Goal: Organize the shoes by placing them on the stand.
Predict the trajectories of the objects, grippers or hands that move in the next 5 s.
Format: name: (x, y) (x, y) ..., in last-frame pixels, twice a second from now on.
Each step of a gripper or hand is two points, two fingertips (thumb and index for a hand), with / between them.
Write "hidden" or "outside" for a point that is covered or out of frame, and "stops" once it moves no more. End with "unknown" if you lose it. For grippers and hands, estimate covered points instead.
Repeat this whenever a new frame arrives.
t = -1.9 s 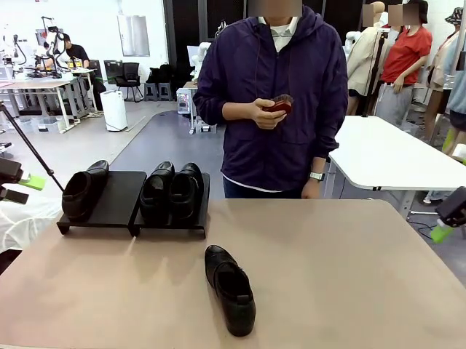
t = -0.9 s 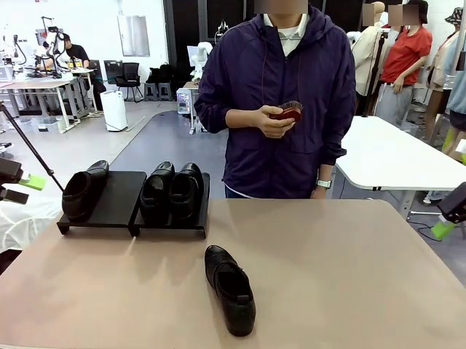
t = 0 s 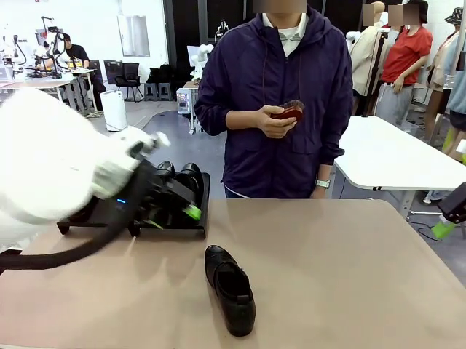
black leather shoe: (231, 289) (231, 289) (231, 289) (231, 289) (231, 289) (231, 289) (231, 289) (232, 289) (240, 291) (231, 277) (140, 217)
hand on the left: (283, 110)/(296, 119) (281, 107)/(293, 116) (280, 105)/(291, 114) (279, 104)/(291, 113) stops
robot's left gripper: (190, 211)/(160, 219) (239, 263)/(199, 264) (237, 260)/(195, 260) (228, 274)/(187, 283) (230, 279)/(193, 294) (233, 285)/(198, 298) (228, 287)/(205, 295) (220, 289)/(215, 291) (224, 287)/(223, 288) (224, 270)/(222, 269) (121, 212)/(119, 212)

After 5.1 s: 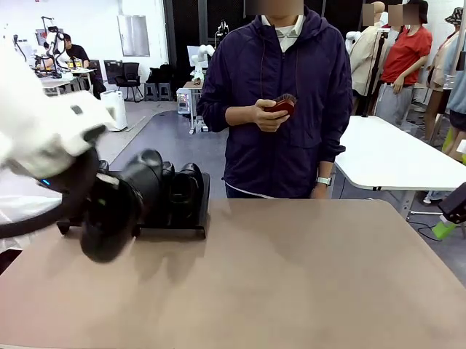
black leather shoe: (122, 205) (79, 190) (81, 193) (93, 186) (105, 178) (118, 179) (119, 183) (116, 188) (114, 191) stops
robot's left gripper: (102, 202)/(100, 201) (57, 186)/(55, 186) (60, 188)/(58, 188) (63, 188)/(61, 189) (89, 175)/(88, 175) (103, 179)/(101, 179) (104, 182)/(103, 182) (102, 188)/(101, 188) (106, 180)/(92, 181) (97, 161)/(67, 161) (55, 187)/(37, 193)

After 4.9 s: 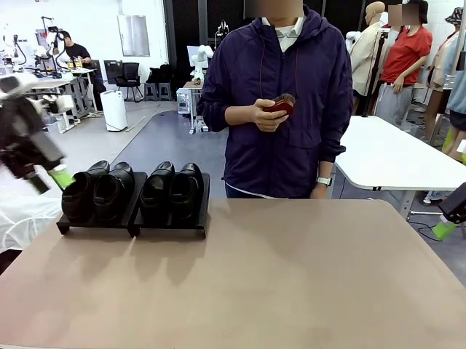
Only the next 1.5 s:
robot's left gripper: (75, 182)/(53, 186) outside (16, 229)/(4, 244) (8, 222)/outside

